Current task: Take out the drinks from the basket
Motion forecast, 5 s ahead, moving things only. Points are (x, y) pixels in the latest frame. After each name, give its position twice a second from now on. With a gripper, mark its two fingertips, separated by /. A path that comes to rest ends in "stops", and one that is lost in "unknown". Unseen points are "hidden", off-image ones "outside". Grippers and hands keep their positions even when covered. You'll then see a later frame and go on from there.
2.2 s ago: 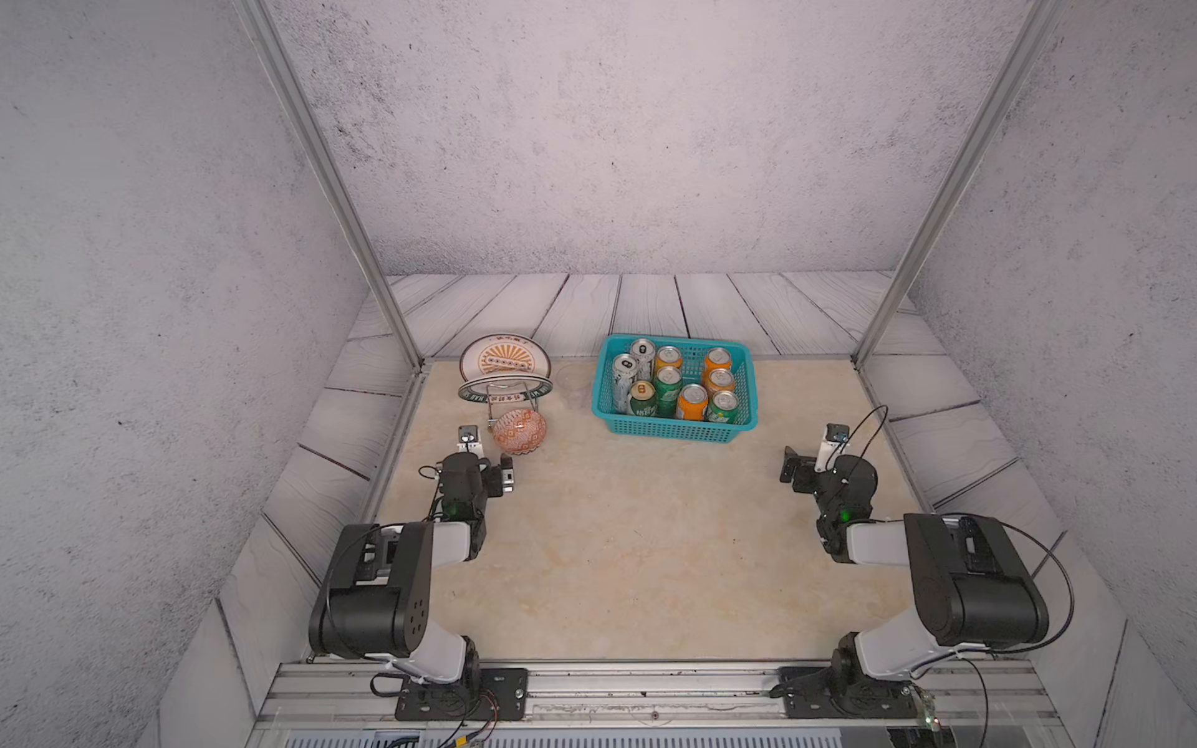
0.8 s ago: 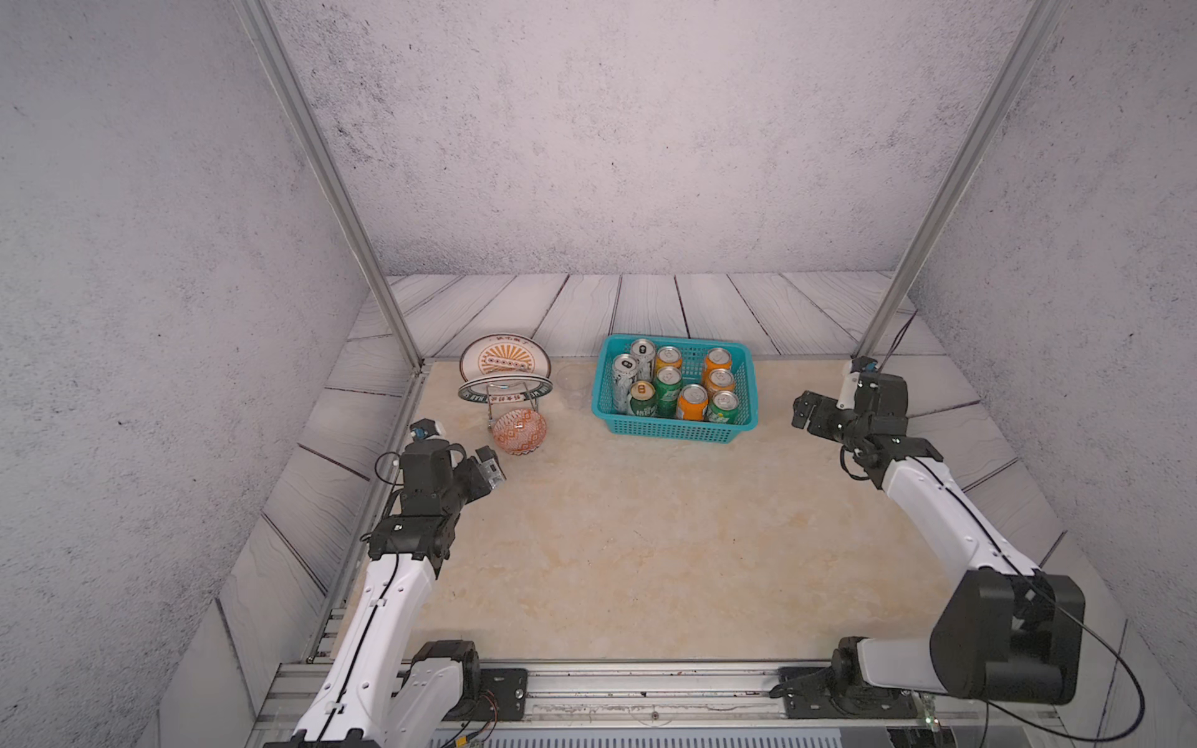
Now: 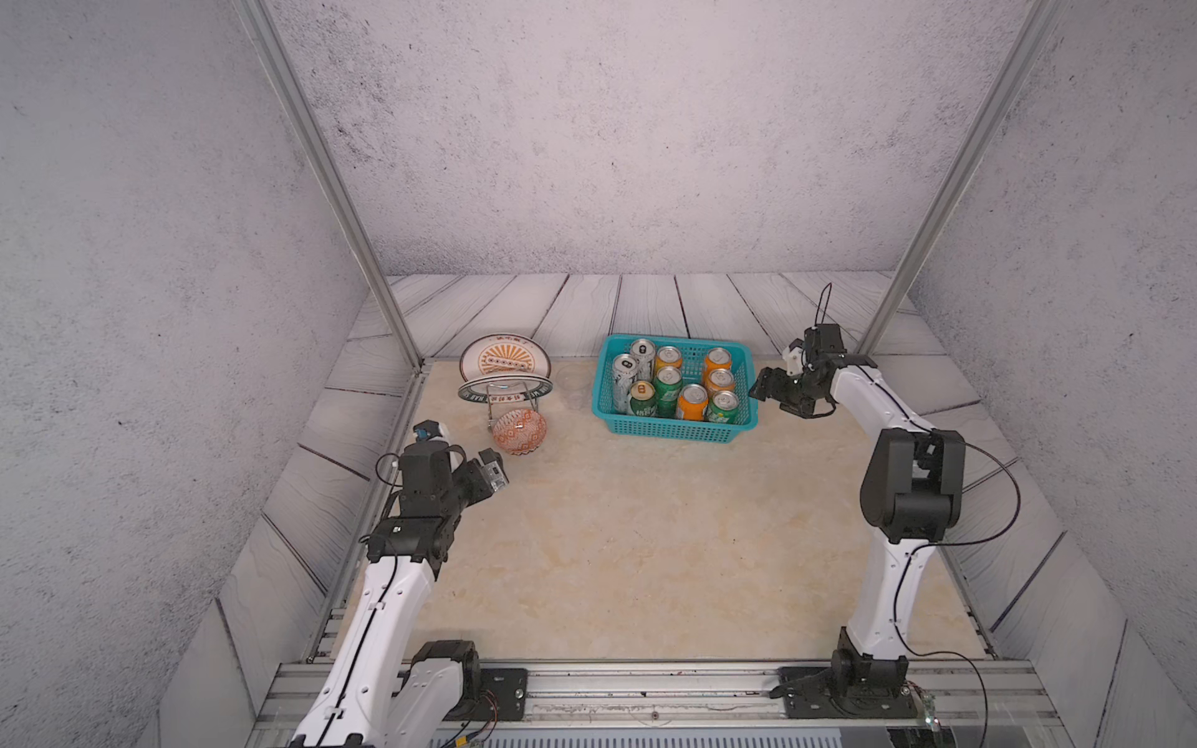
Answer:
teal plastic basket: (675, 389) (675, 389) (675, 389) (676, 390) (680, 398) (682, 418) (670, 439) (649, 455) stops
silver can: (623, 381) (623, 381) (623, 381) (624, 383) (627, 392) (627, 410) (612, 434) (589, 454) stops
silver can: (641, 363) (641, 363) (641, 363) (642, 364) (645, 373) (646, 391) (632, 412) (608, 430) stops
green can with gold top: (641, 402) (641, 402) (641, 402) (642, 404) (646, 413) (645, 434) (632, 458) (612, 479) stops
robot's left gripper: (454, 478)/(499, 457) (454, 478)/(499, 457) (454, 478)/(499, 457) (453, 478)/(499, 457) (454, 478)/(499, 457) (454, 478)/(499, 457) (454, 477)/(499, 457) (455, 477)/(499, 457) (456, 477)/(501, 457) (468, 460)/(514, 447) (532, 429)/(579, 433)
robot's right gripper: (746, 393)/(777, 406) (736, 400)/(758, 407) (737, 410)/(748, 413) (737, 413)/(745, 415) (742, 422)/(749, 424) (749, 446)/(756, 448) (739, 468)/(746, 471) (714, 483)/(722, 485) (705, 485)/(724, 487) (717, 478)/(749, 476) (752, 478)/(804, 474)

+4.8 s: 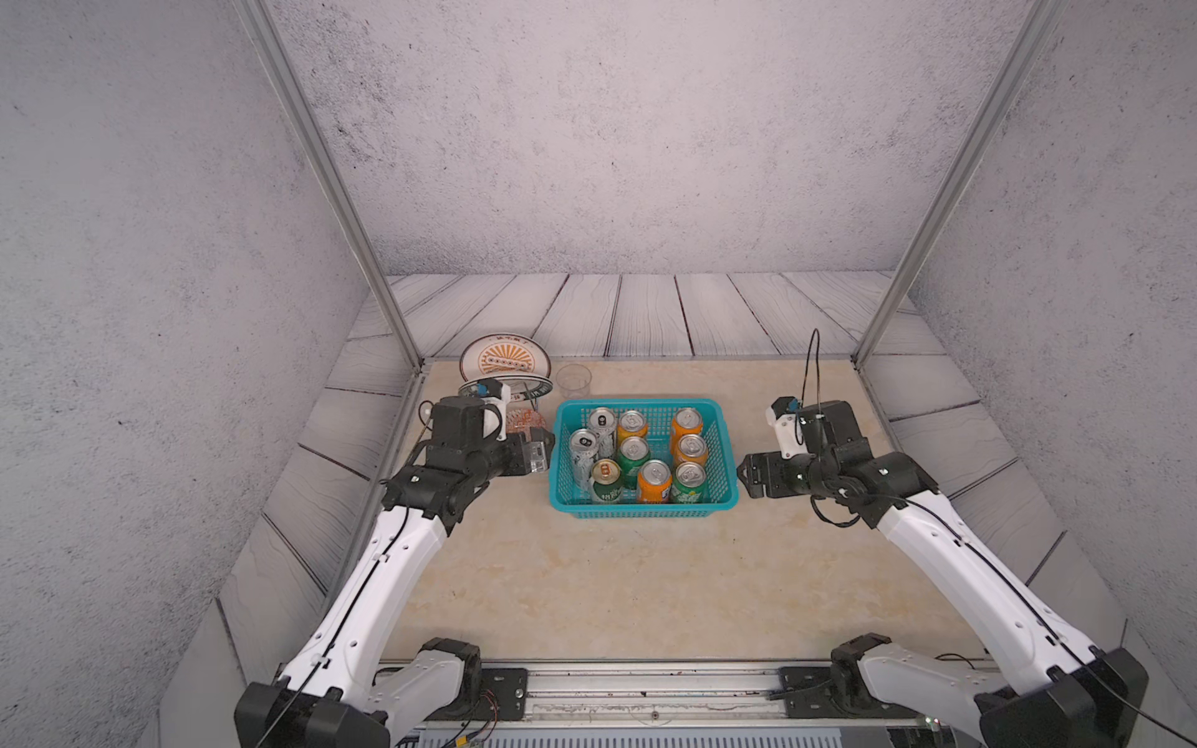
silver can: (584, 458) (584, 458) (584, 458) (584, 458) (582, 455) (578, 447) (552, 447) (530, 506) (531, 531) stops
robot's left gripper: (507, 442)/(554, 438) (551, 424)/(596, 433) (565, 436)/(607, 450) (574, 442)/(605, 452) (575, 449)/(601, 457) (564, 428)/(592, 437) (531, 426)/(563, 436) (501, 500)/(534, 508) (515, 517)/(546, 524) (522, 519)/(552, 525) (521, 516)/(557, 523)
robot's right gripper: (737, 473)/(781, 469) (766, 491)/(820, 490) (768, 506)/(821, 506) stops

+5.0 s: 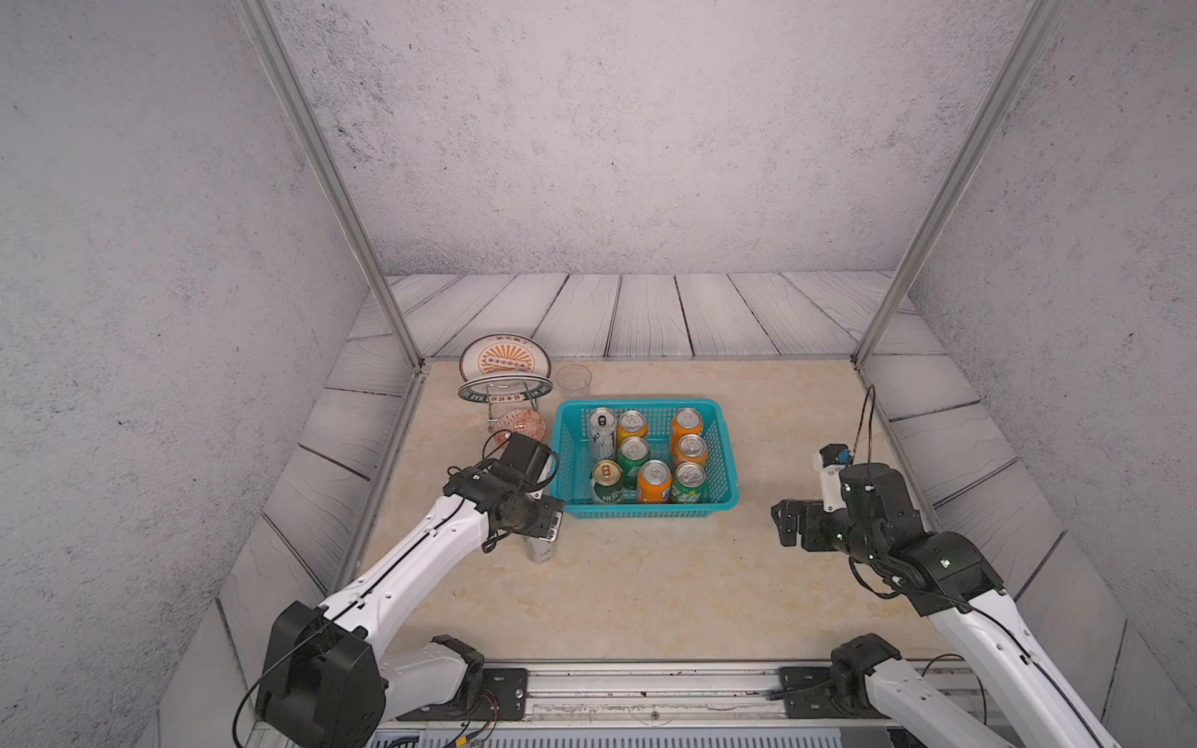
silver can: (602, 436) (602, 436) (602, 436) (602, 436) (602, 436) (602, 436) (602, 436) (601, 436) (598, 436) (594, 436) (597, 467)
robot's left gripper: (521, 516)/(557, 523) (514, 505)/(563, 514) (511, 461)/(563, 471) (534, 415)/(584, 427) (570, 405)/(614, 418) (582, 422)/(621, 434) (590, 424)/(619, 434) (591, 430)/(616, 439) (588, 431)/(613, 439) (577, 418)/(606, 429) (574, 447)/(605, 460)

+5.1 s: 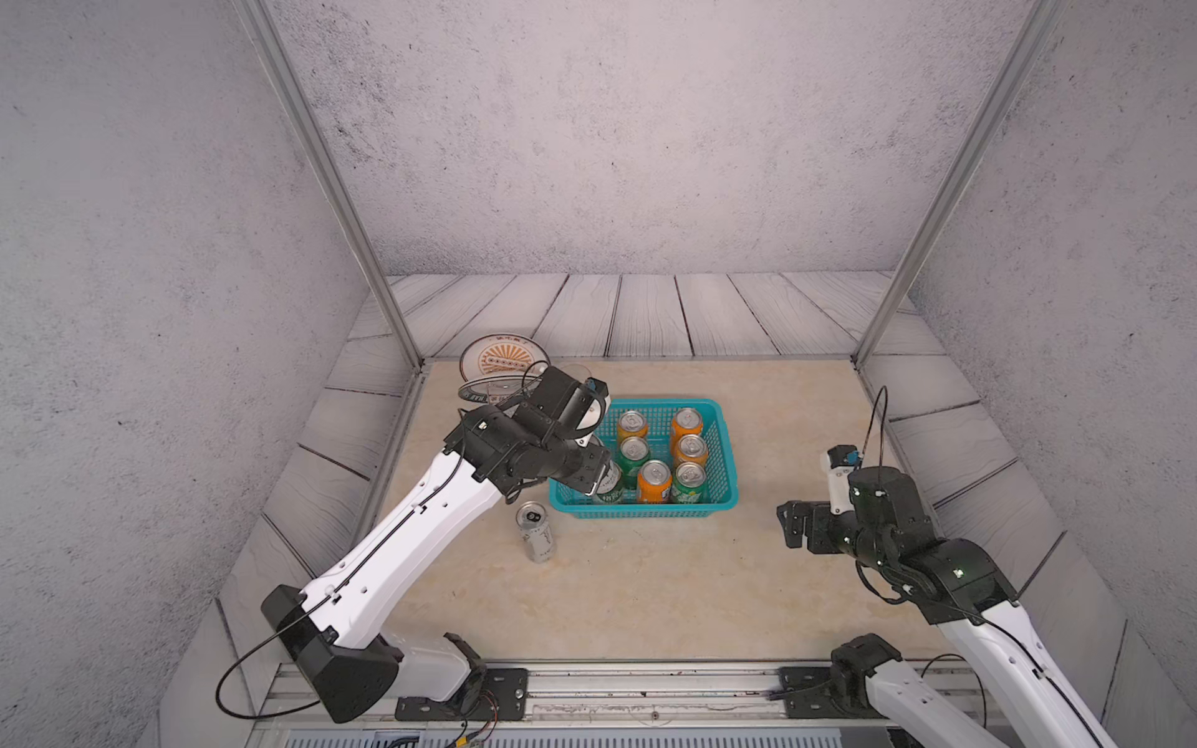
silver can: (598, 475) (584, 505) (584, 508) (581, 516) (581, 527) stops
robot's left gripper: (575, 455)/(606, 469) (564, 493)/(596, 507) (567, 496)/(598, 509) (557, 509)/(588, 523) (567, 512)/(598, 526) (570, 528)/(599, 540) (572, 527)/(603, 540) (565, 511)/(607, 528) (568, 458)/(617, 481) (585, 454)/(628, 477) (589, 468)/(630, 488)

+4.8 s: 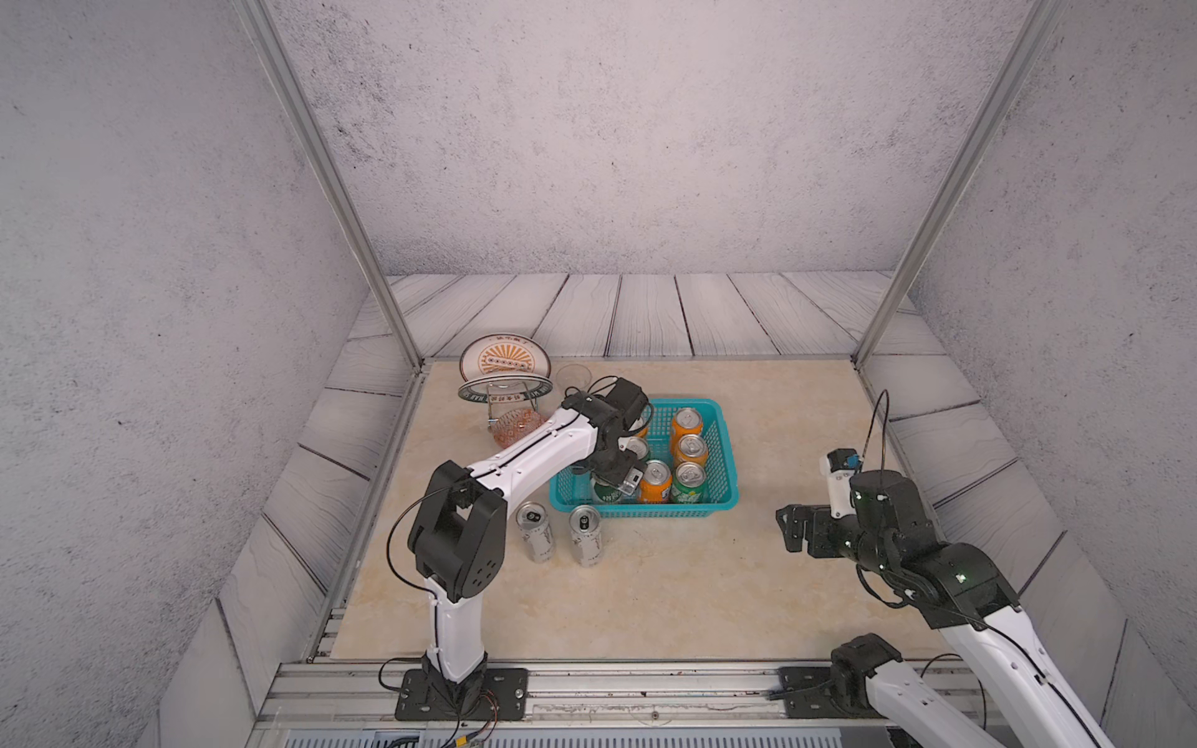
green can with gold top: (606, 484) (606, 484) (606, 484) (603, 478) (606, 480) (615, 490) (628, 511) (635, 527) (638, 536) stops
robot's left gripper: (589, 464)/(630, 486) (592, 472)/(629, 490) (594, 478)/(623, 492) (589, 470)/(620, 484) (587, 461)/(620, 477) (603, 469)/(638, 490) (618, 483)/(652, 508) (621, 512)/(653, 535) (625, 521)/(655, 544) stops

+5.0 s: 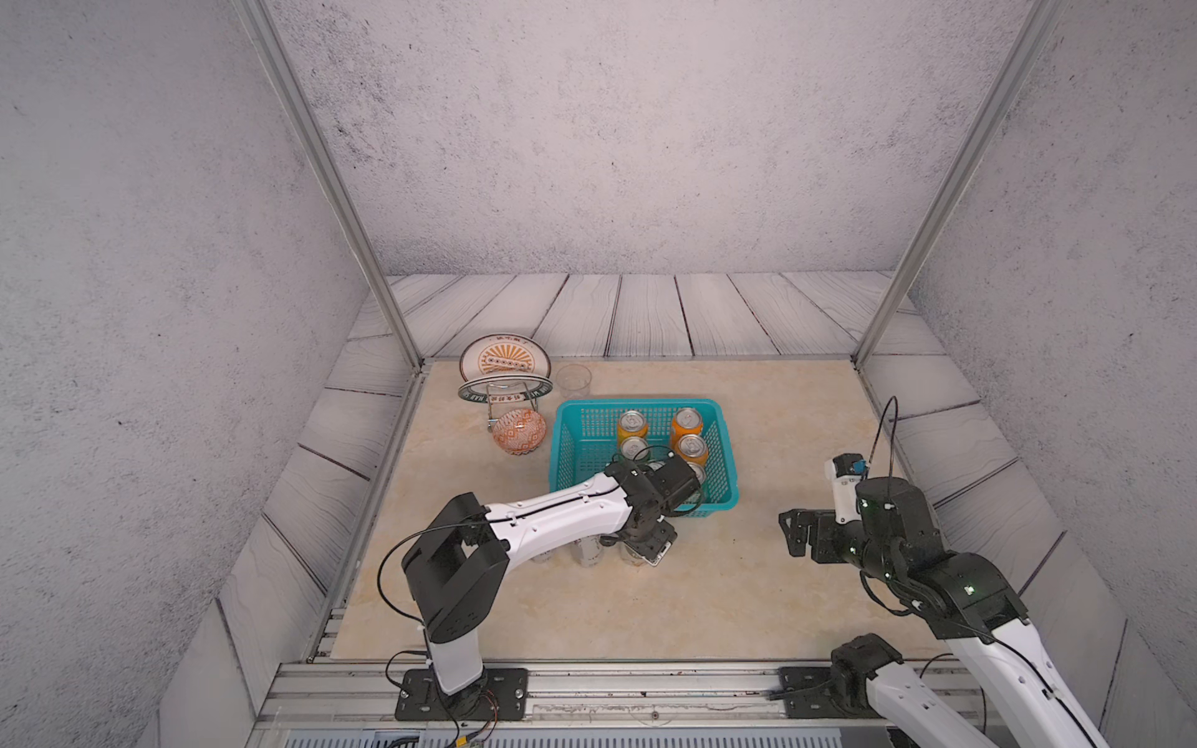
robot's left gripper: (626, 528)/(656, 550) (626, 527)/(658, 551) (623, 508)/(661, 536) (589, 459)/(637, 489) (511, 428)/(565, 446) (473, 428)/(527, 436) (460, 432)/(514, 435) stops
robot's right gripper: (780, 518)/(834, 519) (780, 518)/(834, 519) (779, 518)/(833, 519) (779, 518)/(833, 519) (778, 518)/(833, 519) (776, 519)/(830, 520) (763, 517)/(814, 516) (717, 469)/(764, 460) (647, 450)/(689, 433) (621, 457)/(659, 437) (617, 472)/(645, 454)

